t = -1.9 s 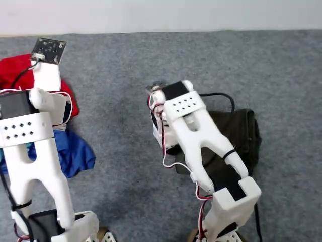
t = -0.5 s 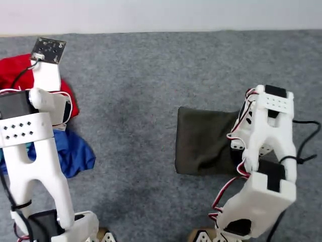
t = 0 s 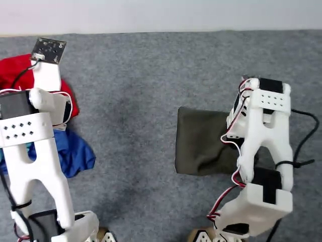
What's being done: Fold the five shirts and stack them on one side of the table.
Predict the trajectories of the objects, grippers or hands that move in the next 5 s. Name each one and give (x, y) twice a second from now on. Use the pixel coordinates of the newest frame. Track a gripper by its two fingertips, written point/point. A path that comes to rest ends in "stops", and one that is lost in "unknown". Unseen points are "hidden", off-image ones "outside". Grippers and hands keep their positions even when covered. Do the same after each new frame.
dark green folded shirt: (217, 141) (217, 144) (218, 142) (218, 141) (221, 137) stops
right gripper: (245, 158)/(251, 159) (243, 185)/(249, 187) (247, 163)/(253, 164) (251, 140)/(257, 141) (256, 126)/(261, 127) (243, 101)/(249, 101) (247, 101)/(253, 102) (251, 115)/(257, 116) (254, 137)/(260, 138) (256, 153)/(263, 155) (253, 155)/(263, 161)

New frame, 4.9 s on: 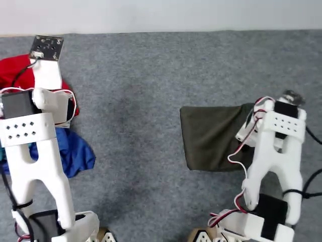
dark green folded shirt: (223, 137) (223, 137) (223, 136) (225, 133) (229, 128) (233, 121) (236, 116) stops
left gripper: (66, 106)/(60, 106) (69, 119)/(63, 120) (70, 119)/(64, 120) (75, 118)/(69, 118) (84, 115)/(77, 114) (84, 115)/(77, 114) (84, 115)/(77, 114) (84, 115)/(77, 114) (84, 115)/(77, 114) (84, 115)/(77, 114) (84, 118)/(78, 117)
right gripper: (253, 153)/(262, 159) (254, 162)/(266, 170) (255, 161)/(266, 168) (261, 152)/(268, 157) (272, 130)/(277, 133) (275, 117)/(280, 119) (277, 106)/(283, 108) (272, 108)/(283, 115) (256, 132)/(270, 139) (251, 135)/(266, 143) (247, 127)/(256, 133)

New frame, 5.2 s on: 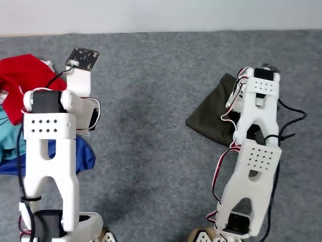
dark green folded shirt: (233, 113) (233, 112) (240, 112) (271, 125) (309, 131) (313, 130) (320, 129) stops
left gripper: (85, 120)/(78, 119) (85, 122)/(79, 121) (85, 122)/(79, 121) (85, 122)/(79, 121) (85, 122)/(79, 121) (85, 123)/(79, 122) (84, 125)/(77, 124) (84, 125)/(77, 124) (84, 125)/(77, 124) (78, 121)/(71, 120) (51, 104)/(42, 105)
right gripper: (246, 122)/(252, 126) (248, 120)/(253, 123) (259, 119)/(264, 123) (295, 131)/(300, 134) outside outside outside outside outside outside outside

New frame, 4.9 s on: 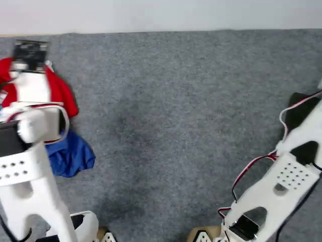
left gripper: (54, 105)/(46, 106) (38, 98)/(27, 101) (26, 93)/(11, 98) (30, 92)/(10, 98) (35, 90)/(19, 94) (35, 86)/(27, 88) (32, 83)/(20, 88) (36, 94)/(30, 96) (48, 72)/(42, 73) (78, 70)/(72, 69) (55, 79)/(48, 80)
right gripper: outside outside (268, 156)/(275, 158) (263, 166)/(270, 168) stops

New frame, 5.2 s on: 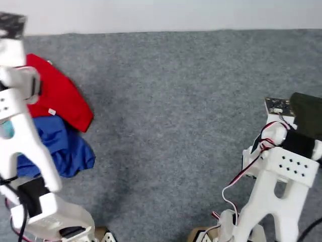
left gripper: (31, 85)/(24, 87) (18, 101)/(7, 103) (25, 101)/(16, 103) outside outside outside outside outside outside outside outside
right gripper: (263, 166)/(270, 168) (263, 166)/(270, 168) (241, 161)/(253, 162) (184, 127)/(202, 122) (140, 131)/(155, 121) (96, 135)/(107, 120) (79, 139)/(88, 123) (80, 141)/(87, 126) (80, 135)/(85, 127) (88, 137)/(91, 129) (89, 134)/(93, 123)

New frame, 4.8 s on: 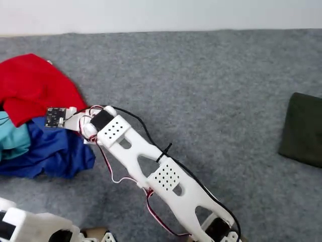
red shirt: (38, 91) (38, 91) (38, 91) (39, 92) (39, 92) (39, 92) (39, 92) (39, 93) (41, 93) (48, 94) (67, 97)
right gripper: (94, 136)/(96, 128) (82, 132)/(89, 115) (81, 140)/(86, 124) (86, 139)/(89, 132) (101, 141)/(104, 133) (93, 140)/(98, 126) (85, 142)/(88, 130) (82, 141)/(84, 134) (100, 132)/(102, 126) (125, 117)/(127, 112) (149, 101)/(153, 97)

